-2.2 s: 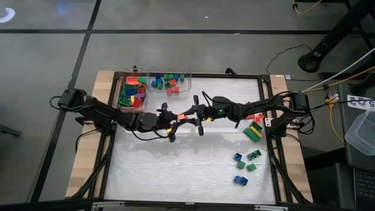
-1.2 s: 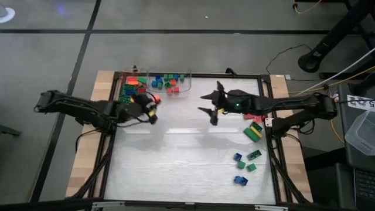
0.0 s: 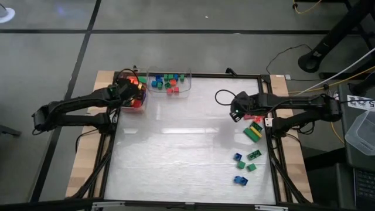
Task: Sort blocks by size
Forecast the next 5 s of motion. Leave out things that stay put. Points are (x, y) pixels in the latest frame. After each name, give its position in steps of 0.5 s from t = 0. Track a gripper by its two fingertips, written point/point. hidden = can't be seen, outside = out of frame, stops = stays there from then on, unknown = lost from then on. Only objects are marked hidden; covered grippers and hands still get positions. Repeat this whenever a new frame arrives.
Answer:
small blue block: (237, 157) (237, 157) (237, 157) hidden hidden hidden hidden (193, 110) (183, 89) hidden hidden
robot's left gripper: (130, 87)/(133, 88) (129, 88)/(135, 90) (129, 88)/(136, 90) (129, 88)/(136, 90) (130, 89)/(137, 91) (131, 90)/(137, 92) (131, 90)/(137, 92) (134, 90)/(140, 92) (136, 88)/(142, 90) stops
robot's right gripper: (238, 109)/(246, 104) (241, 123)/(246, 117) (240, 131)/(246, 125) (238, 143)/(244, 137) (236, 159)/(240, 151) (235, 160)/(239, 152) (229, 158)/(231, 153) (194, 124)/(196, 119) (182, 88)/(184, 84) (176, 83)/(179, 79) (175, 81)/(178, 77)

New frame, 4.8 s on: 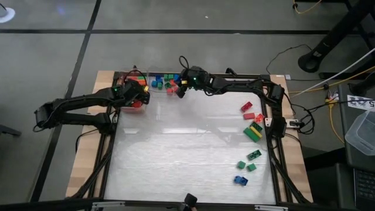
robot's left gripper: (137, 90)/(143, 91) (137, 90)/(143, 91) (137, 89)/(143, 92) (137, 89)/(143, 92) (137, 89)/(143, 92) (137, 89)/(143, 92) (137, 89)/(143, 92) (137, 89)/(143, 92) (137, 90)/(143, 92) (138, 89)/(144, 92) (156, 97)/(160, 102)
robot's right gripper: (175, 80)/(178, 76) (178, 81)/(184, 74) (218, 95)/(222, 88) (242, 106)/(247, 100) (252, 110)/(253, 103) (251, 107)/(248, 100) (250, 111)/(247, 103) (250, 110)/(247, 103) (245, 107)/(245, 103) (236, 109)/(236, 106) (200, 113)/(200, 110)

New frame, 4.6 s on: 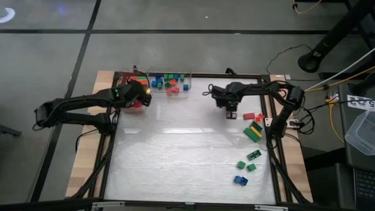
robot's left gripper: (139, 89)/(145, 92) (159, 100)/(162, 105) (171, 110)/(175, 111) (179, 109)/(182, 110) (180, 106)/(183, 108) (180, 107)/(184, 109) (182, 108)/(185, 111) stops
robot's right gripper: (232, 109)/(232, 106) (196, 114)/(196, 111) (184, 110)/(184, 107) (185, 108)/(186, 105) (184, 110)/(185, 106) (182, 113)/(183, 110) stops

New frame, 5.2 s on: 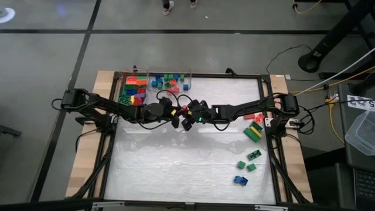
dark red rectangular block: (185, 109) (184, 109) (183, 107) (181, 101) (144, 84) hidden hidden hidden hidden hidden hidden
long green block: (251, 135) (251, 135) (251, 135) (251, 135) (251, 135) (251, 135) (251, 135) (251, 135) (251, 135) (251, 135) (225, 139)
robot's left gripper: (183, 109)/(185, 111) (183, 109)/(185, 111) (183, 109)/(185, 111) (179, 99)/(181, 101) (142, 82)/(145, 83) (129, 85)/(135, 86) (130, 87)/(137, 89) (131, 87)/(138, 89) (131, 87)/(138, 89) (134, 89)/(140, 92) (142, 92)/(148, 95)
robot's right gripper: (183, 115)/(185, 112) (182, 116)/(185, 113) (185, 120)/(189, 113) (204, 120)/(208, 113) (222, 125)/(226, 118) (234, 129)/(237, 121) (246, 130)/(249, 122) (246, 141)/(249, 133) (249, 138)/(252, 131) (246, 141)/(248, 135) (228, 142)/(230, 138)

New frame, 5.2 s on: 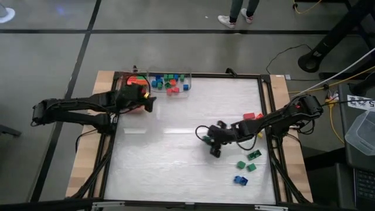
long green block: (208, 141) hidden hidden hidden hidden hidden (174, 108) (156, 98) (136, 87) (132, 86) (132, 86)
robot's left gripper: (151, 94)/(156, 97) (166, 117)/(168, 121) (176, 124)/(180, 125) (180, 126)/(184, 126) (180, 128)/(184, 128) (181, 127)/(182, 127) (176, 116)/(177, 116) (143, 84)/(145, 85) (131, 85)/(135, 86) stops
robot's right gripper: (208, 143)/(209, 139) (190, 132)/(191, 128) (187, 129)/(189, 124) (182, 129)/(183, 125) (180, 129)/(181, 124) (180, 130)/(181, 125) (188, 132)/(189, 122) (210, 125)/(209, 115) (228, 121)/(227, 111) (239, 120)/(242, 111) (244, 120)/(245, 111)

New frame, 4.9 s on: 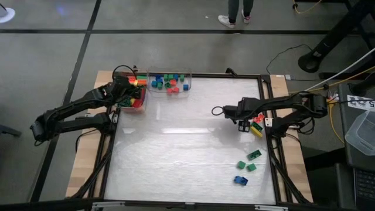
red rectangular block: (249, 116) (249, 116) (248, 116) (247, 116) (207, 109) (185, 103) (187, 90) stops
robot's left gripper: (130, 85)/(135, 86) (130, 85)/(135, 87) (130, 85)/(135, 87) (130, 85)/(135, 87) (144, 87)/(149, 88) (158, 94)/(160, 98) (171, 98)/(173, 104) (179, 94)/(182, 100) (183, 90)/(186, 96) (185, 90)/(189, 95) (188, 87)/(191, 91)
robot's right gripper: (244, 120)/(245, 111) (248, 119)/(251, 110) (247, 119)/(248, 111) (244, 119)/(245, 115) (203, 110)/(204, 106) (185, 104)/(185, 99) (185, 91)/(188, 87) stops

